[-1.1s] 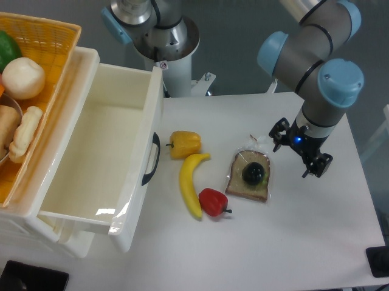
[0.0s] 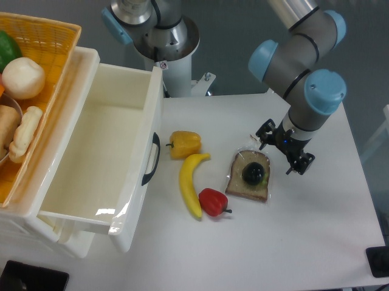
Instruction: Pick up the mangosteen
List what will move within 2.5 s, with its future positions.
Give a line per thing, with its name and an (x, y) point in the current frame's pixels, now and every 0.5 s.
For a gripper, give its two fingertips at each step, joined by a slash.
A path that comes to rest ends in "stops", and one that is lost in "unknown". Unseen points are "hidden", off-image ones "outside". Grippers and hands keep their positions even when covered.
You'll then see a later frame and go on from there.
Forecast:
gripper: (290, 169)/(265, 147) (275, 175)/(250, 154) (270, 181)/(245, 161) (267, 182)/(243, 162) (260, 177)/(250, 169) (267, 174)/(263, 170)

